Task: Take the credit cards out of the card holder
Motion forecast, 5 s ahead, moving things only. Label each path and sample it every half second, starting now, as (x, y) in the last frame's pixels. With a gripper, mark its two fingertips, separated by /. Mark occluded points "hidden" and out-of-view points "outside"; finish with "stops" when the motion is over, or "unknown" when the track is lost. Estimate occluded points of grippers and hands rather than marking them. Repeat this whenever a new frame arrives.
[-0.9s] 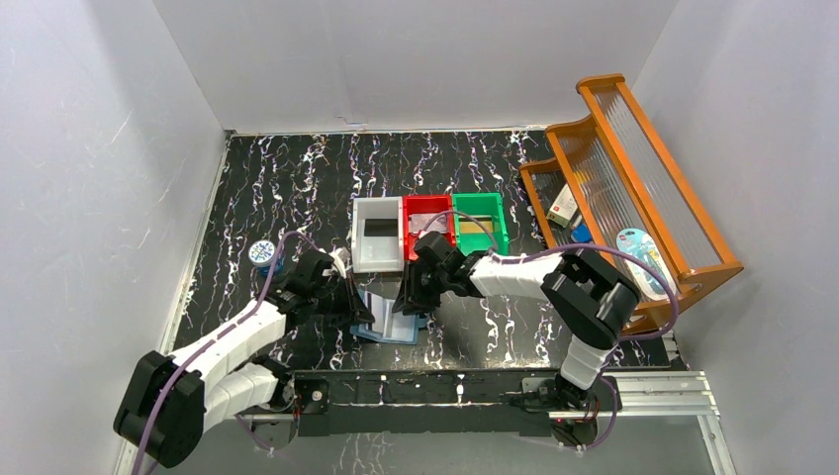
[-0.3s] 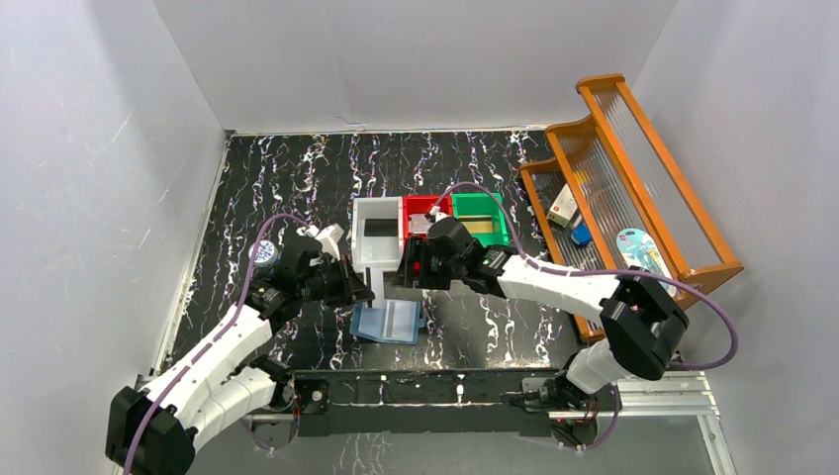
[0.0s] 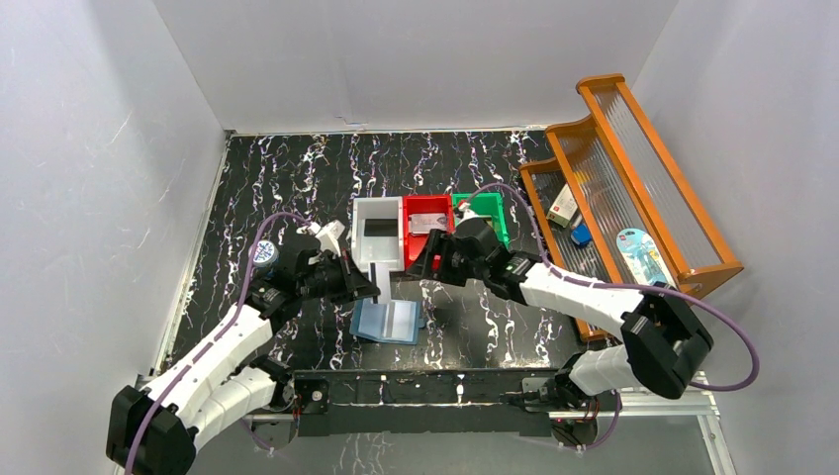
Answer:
white card with black stripe: (379, 283) (394, 281) (400, 275) (402, 271) (423, 244) (442, 218) hidden hidden hidden hidden (421, 224)
robot's left gripper: (378, 290)/(379, 289) (392, 287)/(393, 287) (397, 281)/(397, 281) (396, 285)/(401, 280) (359, 277)/(386, 274) (330, 272)/(365, 273) (322, 270)/(358, 272) (321, 271)/(358, 275) (322, 272)/(358, 275) (324, 274)/(360, 277) (328, 282)/(364, 284)
robot's right gripper: (409, 270)/(430, 275) (411, 259)/(421, 265) (403, 268)/(405, 270) (404, 271)/(404, 271) (428, 240)/(428, 240) (443, 219)/(443, 219) (428, 215)/(428, 215) (423, 215)/(423, 215) (423, 221)/(423, 215) (420, 230)/(428, 203) (407, 218)/(430, 203)

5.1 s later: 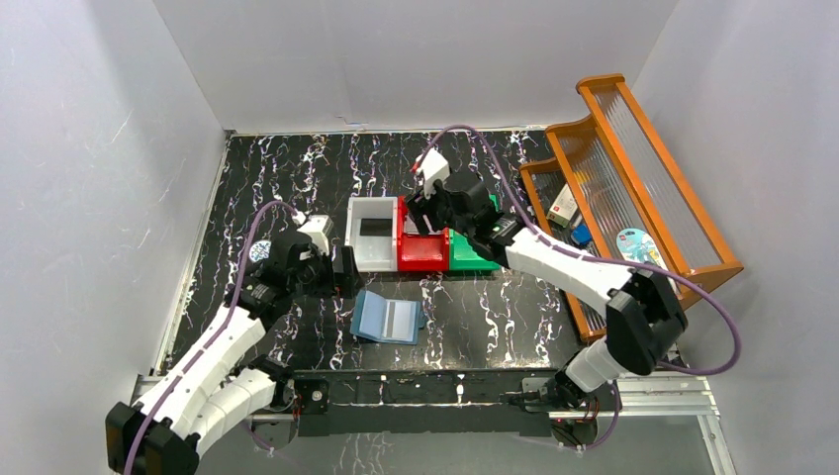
robot's left gripper: (327, 279)/(363, 282) (347, 288)/(376, 288) (351, 296)/(374, 294) (362, 296)/(380, 294) (364, 308)/(372, 307) (351, 307)/(371, 303) (358, 317)/(365, 316) (362, 321)/(365, 320) stops
robot's right gripper: (410, 214)/(432, 197) (398, 280)/(416, 281) (394, 311)/(409, 313) (399, 318)/(412, 320) (399, 317)/(408, 319) (400, 317)/(410, 319) (398, 317)/(406, 319) (391, 313)/(395, 314) (381, 313)/(386, 314) (377, 312)/(383, 314) (376, 311)/(378, 312)

